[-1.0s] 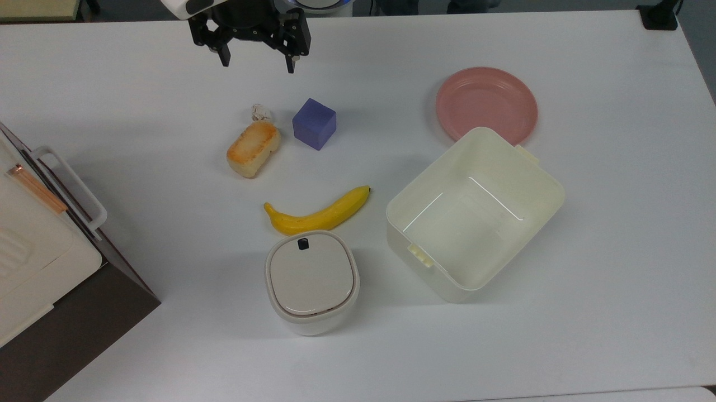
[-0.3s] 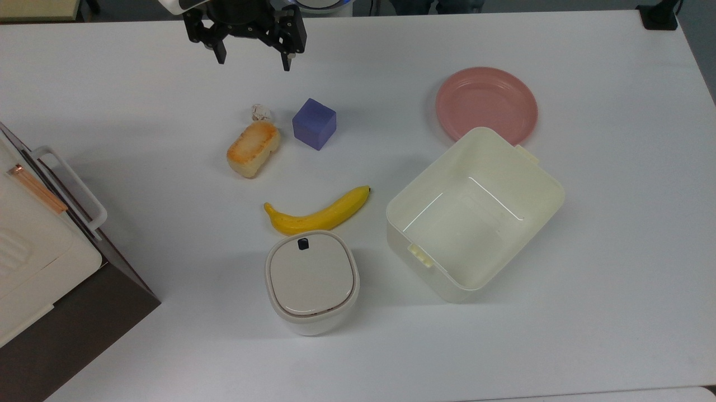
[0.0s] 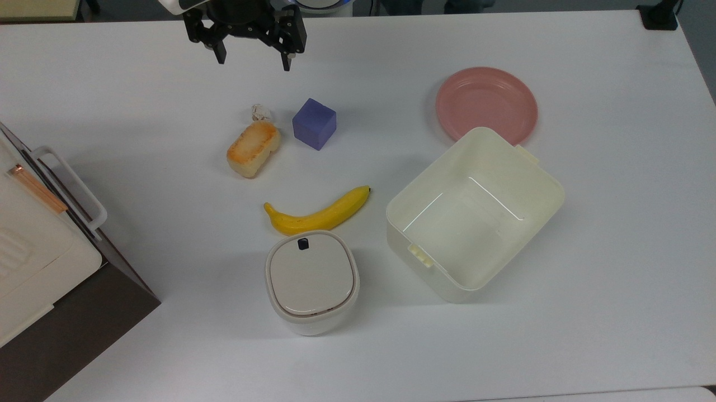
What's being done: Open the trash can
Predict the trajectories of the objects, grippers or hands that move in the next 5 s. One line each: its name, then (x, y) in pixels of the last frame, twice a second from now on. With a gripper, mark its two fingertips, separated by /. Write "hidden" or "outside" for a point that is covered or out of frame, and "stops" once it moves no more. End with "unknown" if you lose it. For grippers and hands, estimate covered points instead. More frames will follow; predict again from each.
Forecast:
black robot gripper: (222, 64)/(286, 70) (229, 68)/(282, 75) (265, 117)/(276, 118) (277, 194)/(284, 195) (288, 237)/(294, 237) (292, 249)/(297, 249) (291, 254)/(297, 254) (283, 208)/(288, 208) (261, 116)/(306, 120) (242, 101)/(308, 107) (245, 85)/(311, 91)

